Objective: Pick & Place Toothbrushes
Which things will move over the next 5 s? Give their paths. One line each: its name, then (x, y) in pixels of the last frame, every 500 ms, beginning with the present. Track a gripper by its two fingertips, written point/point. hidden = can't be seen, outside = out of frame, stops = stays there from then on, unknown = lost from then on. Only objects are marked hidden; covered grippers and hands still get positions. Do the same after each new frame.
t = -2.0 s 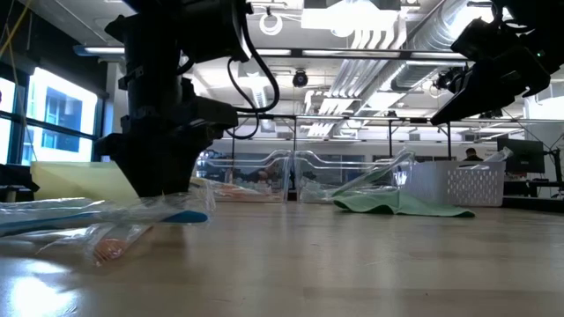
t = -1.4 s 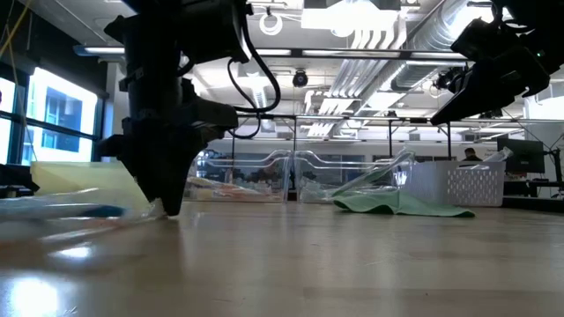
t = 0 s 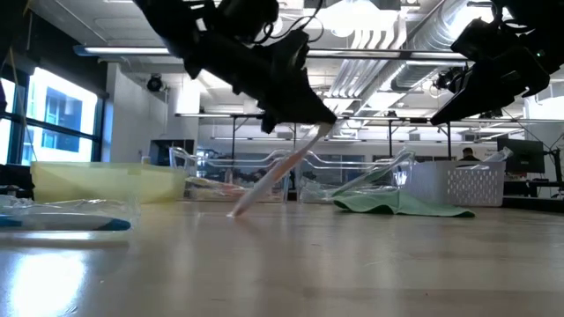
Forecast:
orange wrapped toothbrush: (277, 173) (301, 131) (284, 129) (257, 137) (230, 145) (223, 158) (222, 173) (220, 188) stops
robot's left gripper: (331, 124)/(331, 123) (340, 74)/(340, 73) (297, 59)/(298, 58) (268, 68)/(268, 68) (259, 106)/(259, 106) (255, 146)/(255, 146) (257, 149)/(258, 149) (259, 142)/(263, 142) (278, 132)/(279, 130) (277, 97)/(273, 94) (235, 71)/(224, 67)
robot's right gripper: (433, 121)/(433, 121) (433, 121)/(433, 121) (433, 121)/(433, 121) (432, 120)/(432, 120) (432, 120)/(432, 120) (432, 120)/(432, 120) (432, 120)/(432, 120) (432, 120)/(432, 120) (432, 120)/(432, 120) (432, 120)/(432, 120) (427, 110)/(427, 110)

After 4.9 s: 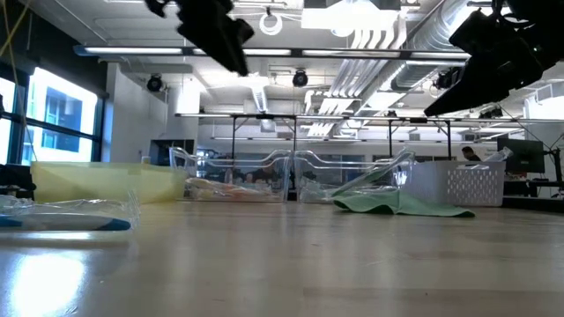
robot's left gripper: (250, 74)/(240, 70) (229, 47)/(214, 45) (239, 28)/(226, 22) (245, 18)/(229, 15) (241, 25)/(221, 27) (158, 51)/(135, 46) (162, 50)/(146, 36) (166, 58)/(152, 45) (128, 84)/(111, 68) (15, 148)/outside outside
robot's right gripper: (427, 112)/(427, 112) (420, 52)/(420, 52) (416, 35)/(416, 35) (418, 42)/(418, 42) (420, 50)/(419, 50) (419, 52)/(419, 52) (419, 52)/(419, 52) (419, 52)/(419, 52) (419, 52)/(419, 52) (421, 59)/(421, 59) (415, 72)/(415, 72)

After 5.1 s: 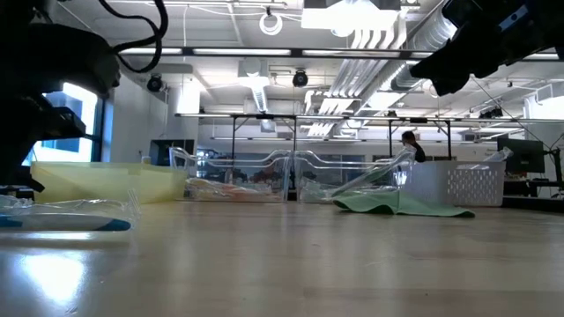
green wrapped toothbrush: (9, 209) (9, 209) (9, 209) (8, 209) (13, 202) (40, 166) (180, 94) (270, 35) (290, 22) stops
robot's left gripper: outside outside outside outside outside (65, 172)/(65, 172) (226, 72)/(226, 72) outside outside stops
robot's right gripper: (413, 72)/(413, 72) (412, 72)/(412, 72) (413, 72)/(413, 72) (413, 72)/(413, 72) (413, 72)/(413, 72) (413, 72)/(412, 72) (413, 72)/(413, 72) (410, 65)/(409, 65) outside outside outside/(313, 4)

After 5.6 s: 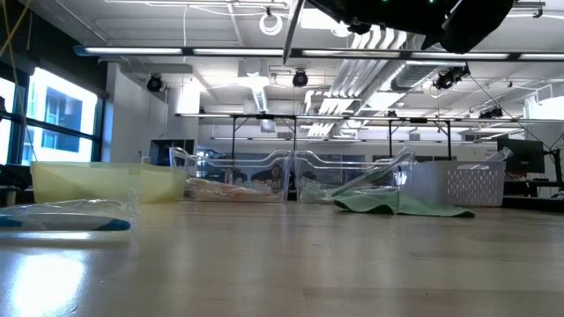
green wrapped toothbrush: (293, 19) (289, 19) (289, 19) (290, 20) (294, 29) (304, 52) (318, 89) (345, 139) (351, 178) (348, 190) (348, 190)
robot's right gripper: outside outside outside outside (303, 1)/(303, 2) (306, 32)/(307, 33) (315, 75)/(315, 75) (338, 126)/(339, 125) (343, 151)/(345, 149) (335, 129)/(340, 125) (317, 60)/(317, 61)

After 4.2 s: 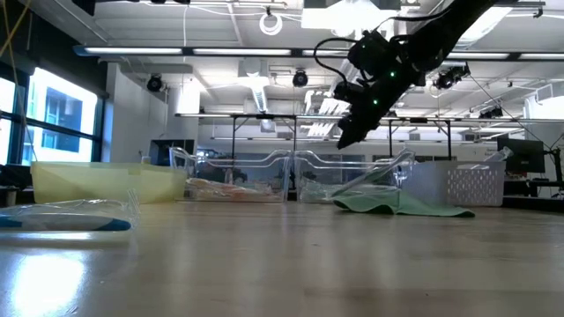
robot's left gripper: outside outside outside outside (207, 37)/(198, 33) (195, 43)/(181, 38) (140, 92)/(111, 81) (102, 101)/(54, 84) (95, 108)/(35, 82) (27, 138)/outside outside
robot's right gripper: (340, 146)/(345, 142) (326, 101)/(329, 100) (317, 46)/(317, 46) (327, 41)/(327, 41) (335, 37)/(334, 37) (342, 81)/(342, 81) (346, 89)/(346, 89) (342, 81)/(342, 81) (346, 84)/(346, 84) stops

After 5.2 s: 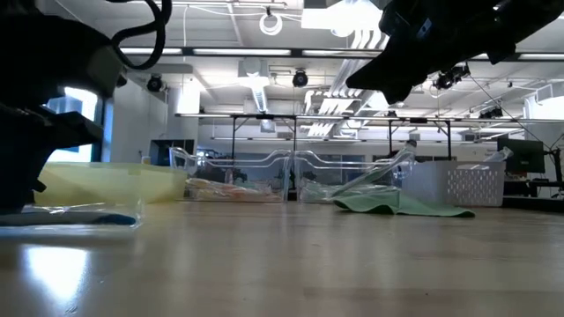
blue wrapped toothbrush: (57, 217) (62, 220) (55, 222) (116, 148) (128, 121) (128, 107) (109, 99) (100, 98) (101, 106) (107, 120) (104, 134)
robot's left gripper: (4, 217)/outside (2, 232)/outside outside (86, 168)/(85, 167) (211, 80)/(210, 79) (169, 104)/(168, 104) (119, 102)/(119, 102) (107, 96)/(108, 96) (111, 104)/(111, 104) (105, 126)/(105, 126) (115, 129)/(115, 130)
robot's right gripper: (349, 82)/(349, 82) (349, 82)/(349, 82) (349, 82)/(349, 82) (350, 83)/(350, 83) (352, 86)/(352, 86) (352, 86)/(352, 86) (348, 77)/(348, 77) (346, 72)/(346, 72) (340, 61)/(340, 61) (336, 50)/(336, 50) (335, 46)/(335, 46)

